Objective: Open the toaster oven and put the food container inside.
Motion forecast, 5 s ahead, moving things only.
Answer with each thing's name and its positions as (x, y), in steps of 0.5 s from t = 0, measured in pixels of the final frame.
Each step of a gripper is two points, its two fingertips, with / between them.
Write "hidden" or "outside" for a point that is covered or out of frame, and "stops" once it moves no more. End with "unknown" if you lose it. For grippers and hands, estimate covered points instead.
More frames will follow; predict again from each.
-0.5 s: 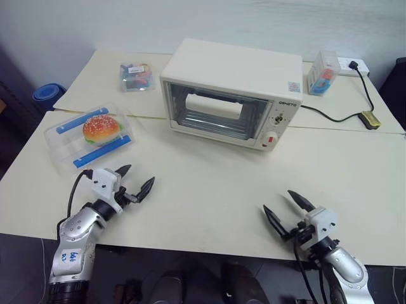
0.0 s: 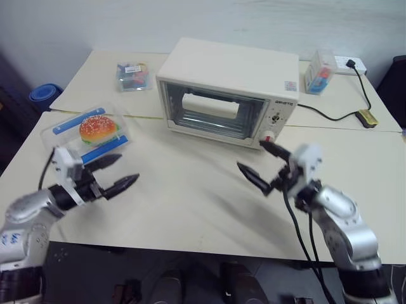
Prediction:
glass toaster oven door with white handle: (213, 113) (207, 123) (200, 134) (201, 149) (199, 159) stops
clear food container with blue clips and toy burger: (86, 137) (86, 137) (86, 137) (86, 137) (86, 137) (86, 137) (84, 138) (80, 138) (73, 131) (183, 146) (206, 140)
left gripper: (122, 155)/(140, 174) (126, 125)/(138, 138) (129, 96)/(136, 103) (155, 123)/(158, 126) (138, 148)/(146, 152) (63, 161)/(85, 169) (28, 173)/(29, 177) (54, 151)/(55, 154) (37, 134)/(38, 136) (144, 134)/(145, 136) (171, 123)/(173, 126)
right gripper: (237, 162)/(259, 141) (221, 170)/(242, 146) (205, 178)/(224, 150) (226, 196)/(243, 170) (246, 194)/(264, 168) (236, 177)/(251, 148) (224, 185)/(236, 150) (223, 188)/(235, 153) (223, 187)/(237, 153) (237, 190)/(252, 161) (237, 186)/(256, 158)

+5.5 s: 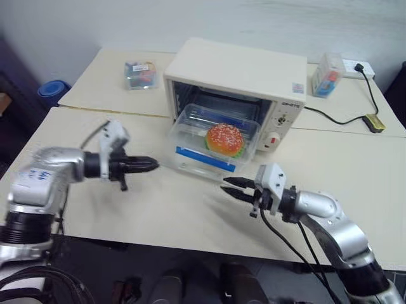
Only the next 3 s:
glass toaster oven door with white handle: (199, 159) (199, 159) (199, 159) (199, 159) (199, 150) (209, 112) (209, 112)
clear food container with blue clips and toy burger: (214, 140) (213, 117) (212, 110) (209, 109) stops
left gripper: (158, 162)/(159, 165) (181, 133)/(182, 135) (172, 137)/(173, 148) (152, 159)/(154, 183) (143, 150)/(150, 179) (113, 134)/(131, 154) (101, 183)/(117, 207)
right gripper: (220, 187)/(223, 179) (216, 150)/(217, 148) (224, 151)/(225, 149) (237, 172)/(238, 170) (233, 167)/(234, 165) (250, 127)/(253, 118) (254, 193)/(259, 163)

